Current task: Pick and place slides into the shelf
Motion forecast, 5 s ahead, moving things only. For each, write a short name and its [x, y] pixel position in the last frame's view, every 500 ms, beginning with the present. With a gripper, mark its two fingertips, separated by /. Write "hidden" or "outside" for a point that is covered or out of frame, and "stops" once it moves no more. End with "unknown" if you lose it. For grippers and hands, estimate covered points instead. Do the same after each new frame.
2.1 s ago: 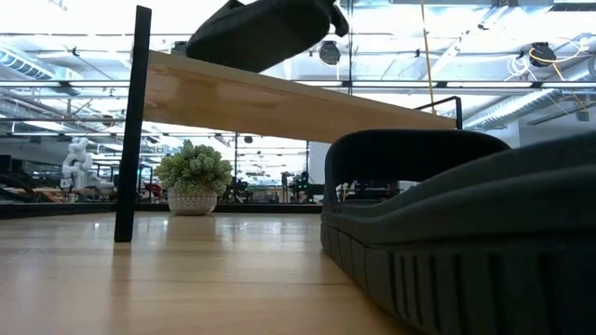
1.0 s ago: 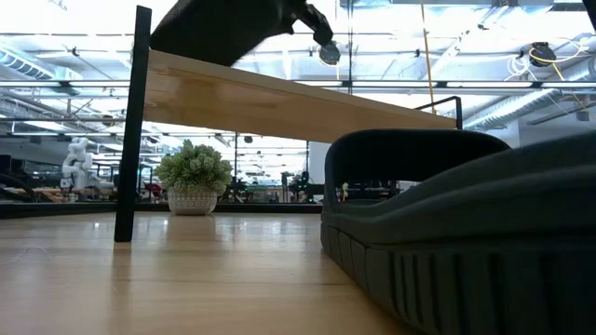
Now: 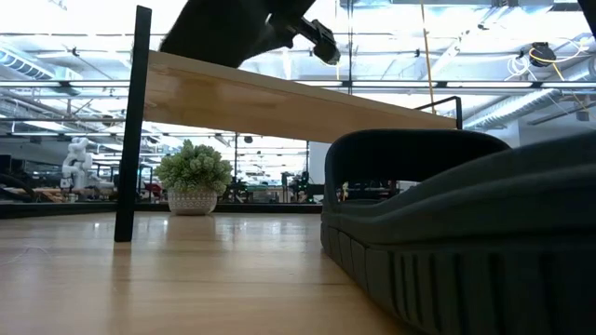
black slide sandal: [216, 33] [209, 37] [209, 40] [213, 43] [211, 44] [199, 40] [193, 40] [193, 46] [202, 47] [216, 55] [207, 54]
wooden shelf with black metal legs: [276, 108] [276, 108] [276, 108] [276, 108] [273, 107] [254, 104] stops
robot's right gripper: [242, 56]/[242, 56] [237, 58]/[237, 58] [231, 74]/[231, 74] [235, 74]/[236, 74] [234, 75]/[234, 75] [224, 79]/[226, 80] [213, 69]/[216, 71] [206, 64]/[219, 73] [213, 69]/[222, 75] [221, 70]/[227, 74] [211, 59]/[218, 63]

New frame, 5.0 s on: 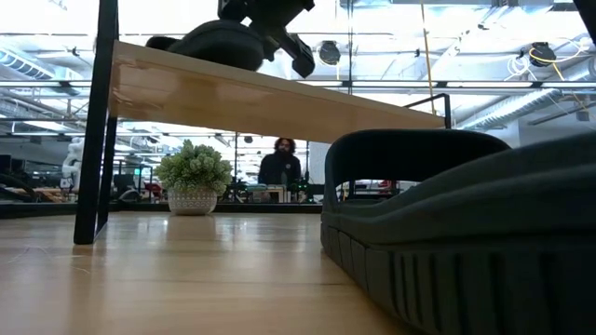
black slide sandal: [207, 54] [189, 47] [178, 39] [182, 41] [176, 39] stops
robot's right gripper: [211, 59]/[218, 63] [206, 58]/[212, 63] [199, 51]/[209, 60] [196, 48]/[212, 62] [196, 48]/[212, 62] [196, 47]/[212, 61] [200, 46]/[216, 59] outside/[219, 7] outside outside outside

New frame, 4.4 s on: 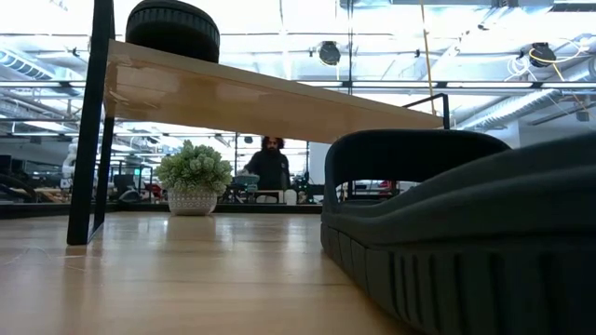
robot's left gripper: outside outside outside outside [415, 2]/outside outside outside outside outside outside outside

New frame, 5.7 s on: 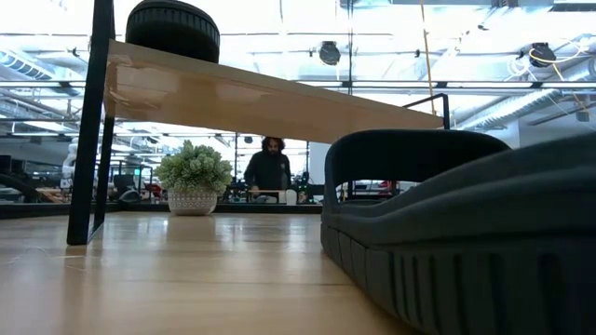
robot's right gripper: outside outside outside/[427, 10] [456, 10]/[439, 34] [464, 26]/[448, 54] [461, 31]/[427, 92] [444, 44]/[413, 103] [432, 97]/[404, 152] [420, 100]/[395, 153] [411, 121]/[390, 167] [419, 148]/[399, 186]

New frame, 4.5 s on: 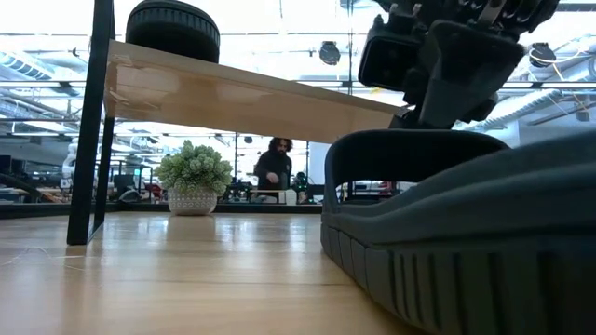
black slide sandal: [470, 231] [470, 231] [470, 231] [469, 232] [466, 234] [460, 234] [452, 233] [438, 149] hidden hidden hidden
robot's right gripper: [411, 121]/[390, 167] [419, 148]/[399, 186] [432, 152]/[408, 190] [430, 153]/[407, 194] [433, 142]/[407, 192] [428, 109]/[401, 176] [424, 119]/[414, 143] outside outside outside outside

